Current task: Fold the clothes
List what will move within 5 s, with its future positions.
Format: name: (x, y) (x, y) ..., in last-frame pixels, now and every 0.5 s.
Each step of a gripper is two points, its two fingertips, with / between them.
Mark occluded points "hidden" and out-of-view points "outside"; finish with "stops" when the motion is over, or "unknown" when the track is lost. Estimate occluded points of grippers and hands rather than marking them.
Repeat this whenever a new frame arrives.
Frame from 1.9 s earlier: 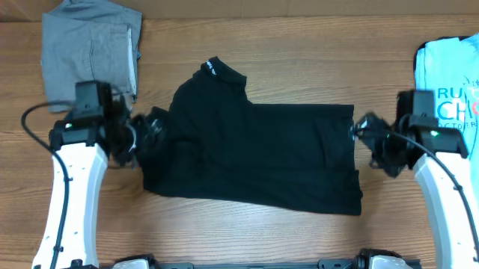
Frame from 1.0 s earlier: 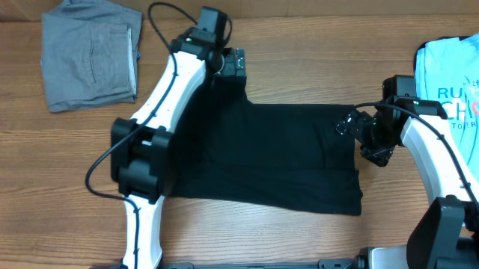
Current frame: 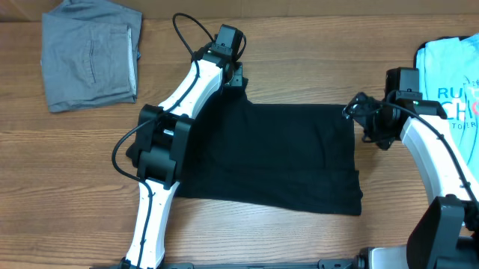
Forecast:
black shirt: (249, 149) (249, 149) (249, 149) (249, 150) (249, 151) (249, 153) (249, 157) (249, 161) (246, 166) (243, 168) (242, 168)
robot's left gripper: (225, 78)/(226, 78) (225, 78)/(226, 78) (225, 78)/(225, 78) (225, 79)/(225, 79) (219, 84)/(220, 84) (204, 81)/(204, 81) (185, 114)/(185, 114) (176, 128)/(176, 128) (165, 149)/(166, 149) (156, 165)/(156, 165) (138, 168)/(172, 170)
robot's right gripper: (346, 110)/(371, 133) (342, 105)/(364, 122) (342, 108)/(359, 120) (342, 114)/(350, 118) (351, 121)/(351, 121) (358, 122)/(358, 122) (358, 134)/(358, 134) (364, 143)/(364, 143) (359, 168)/(359, 168) (364, 177)/(364, 177) (347, 174)/(382, 194)

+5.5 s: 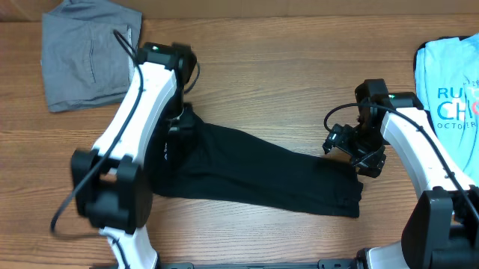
black shirt: (241, 169) (240, 168) (238, 166) (237, 165) (230, 161) (222, 157) (216, 154) (216, 154) (218, 154) (222, 154) (226, 153)
robot's left gripper: (160, 139)/(181, 138) (207, 139)/(207, 139) (194, 155)/(194, 155) (180, 161)/(181, 161) (175, 154)/(176, 154) (139, 138)/(173, 122) (137, 149)/(172, 134) (137, 150)/(172, 135) (139, 150)/(174, 135) stops
robot's right gripper: (327, 154)/(359, 172) (324, 168)/(337, 176) (324, 184)/(328, 187) (320, 166)/(323, 169) (335, 147)/(335, 147) (339, 126)/(372, 147) (320, 158)/(350, 174) (306, 164)/(331, 181) (314, 178)/(314, 178) (349, 175)/(350, 175) (344, 159)/(344, 160)

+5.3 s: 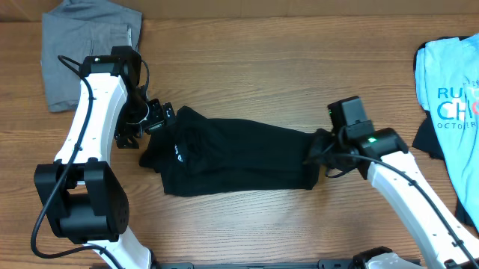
robot's left gripper: (139, 147)/(174, 132) (139, 147)/(174, 132) (139, 147)/(174, 132) (139, 148)/(174, 133) (139, 149)/(174, 135) (139, 148)/(174, 134) (139, 149)/(174, 134) (139, 143)/(175, 132) (127, 143)/(162, 133) (140, 147)/(169, 138) (155, 151)/(181, 141)
robot's right gripper: (312, 153)/(313, 153) (276, 167)/(277, 167) (252, 170)/(276, 173) (268, 142)/(302, 148) (260, 152)/(286, 159) (263, 150)/(271, 152) (238, 141)/(264, 148) (255, 144)/(288, 150) (274, 145)/(309, 151) (279, 142)/(314, 148) (278, 140)/(312, 146)

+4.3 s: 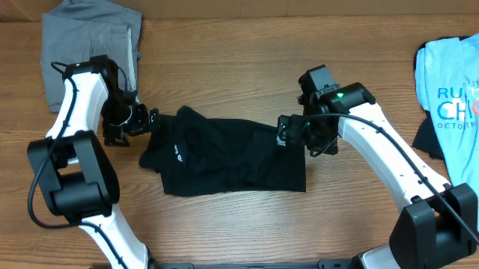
black shirt: (224, 154) (224, 154) (224, 154) (226, 154) (226, 154) (213, 148) (221, 149) (234, 152) (240, 153) stops
robot's left gripper: (130, 145)/(163, 136) (149, 150)/(175, 140) (160, 154)/(185, 144) (166, 158)/(185, 150) (178, 156)/(179, 156) (162, 131)/(162, 131) (202, 133)/(202, 133) (244, 142)/(244, 142) (252, 145)/(259, 146) (255, 140)/(264, 141) (278, 154)/(295, 159)
robot's right gripper: (278, 143)/(313, 149) (278, 140)/(313, 146) (278, 140)/(312, 146) (277, 140)/(312, 145) (277, 140)/(312, 145) (274, 149)/(307, 154) (261, 159)/(288, 166) (257, 157)/(284, 166) (257, 157)/(284, 167) (294, 139)/(324, 154) (321, 123)/(351, 141)

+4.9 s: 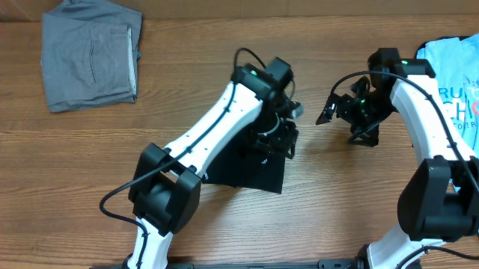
robot's left gripper: (275, 151)/(292, 157) (252, 128)/(270, 131) (165, 128)/(203, 121) (168, 158)/(203, 151) (169, 167)/(204, 161) stops
robot's right gripper: (318, 124)/(349, 142) (338, 116)/(369, 136) (274, 122)/(309, 129) (244, 139)/(275, 141) (251, 145)/(263, 146) (284, 166)/(284, 166) (264, 138)/(290, 140) (239, 122)/(274, 126) (257, 134)/(261, 134) (291, 159)/(292, 159) (301, 164)/(317, 163)

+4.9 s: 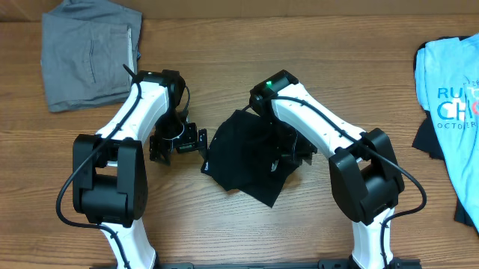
black shirt: (251, 156) (251, 156) (251, 157) (255, 165) (260, 171) (263, 173) (266, 174) (270, 176) (277, 180) (283, 185) (284, 185)
robot's left gripper: (170, 164)/(205, 158) (170, 164)/(205, 158) (170, 164)/(205, 158) (170, 165)/(204, 158) (170, 165)/(204, 158) (170, 164)/(205, 158) (171, 164)/(205, 158) (171, 164)/(205, 157) (178, 158)/(211, 152) (221, 150)/(249, 150) (246, 162)/(271, 162)
robot's right gripper: (304, 164)/(313, 164) (295, 150)/(318, 154) (258, 173)/(280, 172) (282, 208)/(282, 208) (311, 228)/(323, 228) (268, 158)/(287, 162) (269, 173)/(273, 174) (292, 191)/(296, 191) (286, 179)/(323, 185) (283, 150)/(325, 159) (310, 168)/(351, 174)

